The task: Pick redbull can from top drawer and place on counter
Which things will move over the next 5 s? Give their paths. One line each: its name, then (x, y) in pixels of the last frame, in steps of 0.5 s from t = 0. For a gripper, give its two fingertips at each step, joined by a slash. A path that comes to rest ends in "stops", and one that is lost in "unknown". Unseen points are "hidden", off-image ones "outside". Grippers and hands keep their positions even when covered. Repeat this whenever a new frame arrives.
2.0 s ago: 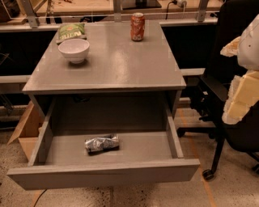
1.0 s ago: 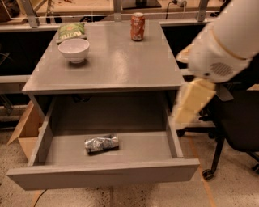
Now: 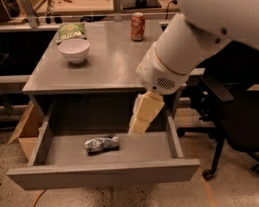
silver Red Bull can: (102, 144) (102, 144) (102, 144) (102, 144) (102, 144) (102, 144) (102, 144) (102, 144) (103, 141) (106, 136) (110, 128)
robot gripper with yellow fingers: (134, 135)/(137, 71) (121, 143)/(125, 86) (108, 151)/(112, 101) (98, 155)/(103, 112) (96, 154)/(101, 116) (95, 155)/(100, 121) (96, 158)/(100, 126) (97, 160)/(101, 129) (100, 155)/(103, 130) (102, 147)/(105, 130) (107, 138)/(109, 123)

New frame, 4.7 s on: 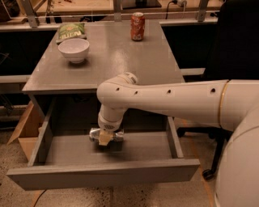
silver Red Bull can: (106, 135) (112, 125) (117, 115) (128, 102) (134, 89) (129, 74) (124, 66) (121, 60) (121, 56) (121, 58) (121, 65)
robot gripper with yellow fingers: (103, 144)/(106, 130) (108, 135)/(111, 120) (114, 125)/(117, 110) (124, 113)/(127, 97) (131, 101)/(133, 84) (126, 85)/(128, 69) (120, 75)/(123, 61) (117, 68)/(120, 54) (117, 65)/(119, 51) (116, 67)/(119, 49) (115, 73)/(119, 44)

